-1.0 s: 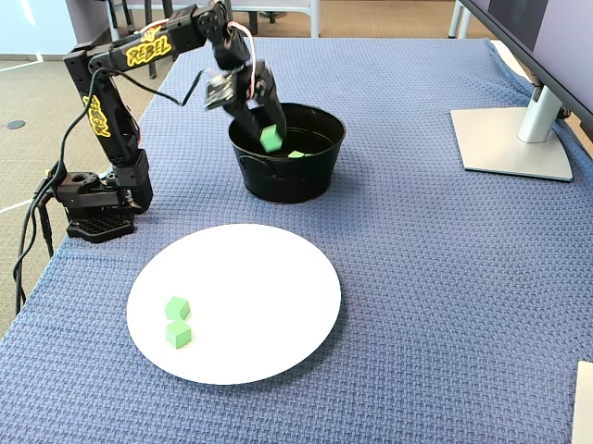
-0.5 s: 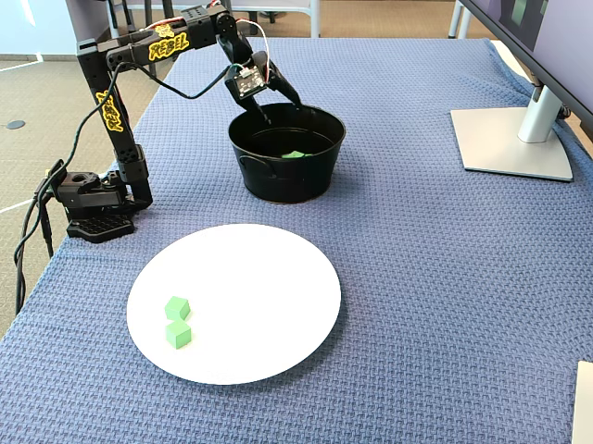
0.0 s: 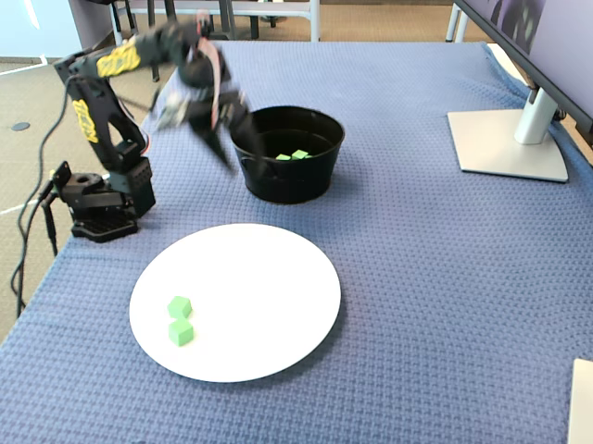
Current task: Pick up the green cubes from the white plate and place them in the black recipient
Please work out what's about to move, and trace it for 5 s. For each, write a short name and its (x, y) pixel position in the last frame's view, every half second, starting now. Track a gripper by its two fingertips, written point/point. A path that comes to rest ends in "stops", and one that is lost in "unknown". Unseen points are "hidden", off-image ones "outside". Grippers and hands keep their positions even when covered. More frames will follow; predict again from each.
green cube: (180, 308) (178, 308) (176, 309) (202, 251) (234, 180) (259, 122) hidden hidden hidden hidden hidden
gripper: (242, 166)/(258, 163) (185, 265)/(201, 267) (166, 309)/(183, 312) (167, 317)/(171, 318) (196, 234)/(200, 234) (260, 126)/(264, 124) (270, 128)/(297, 117) (204, 222)/(217, 225) (168, 316)/(173, 333) (175, 324)/(188, 337) (176, 330)/(178, 332)

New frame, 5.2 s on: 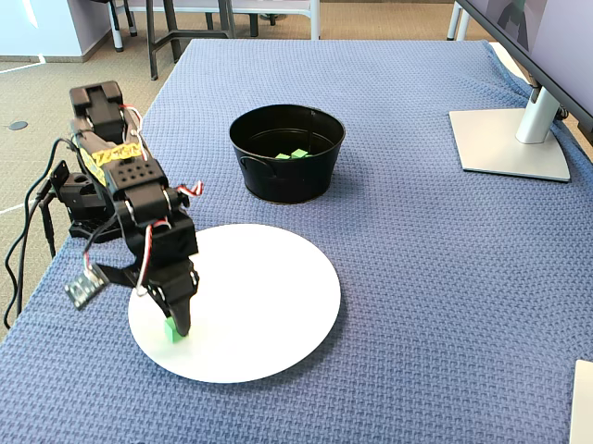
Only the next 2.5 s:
green cube: (176, 328) (233, 182) (266, 115) hidden hidden hidden
gripper: (174, 327)/(176, 329) (230, 185)/(233, 185) (264, 116)/(266, 115) (273, 128)/(295, 117) (217, 124)/(217, 123) (190, 172)/(190, 172)

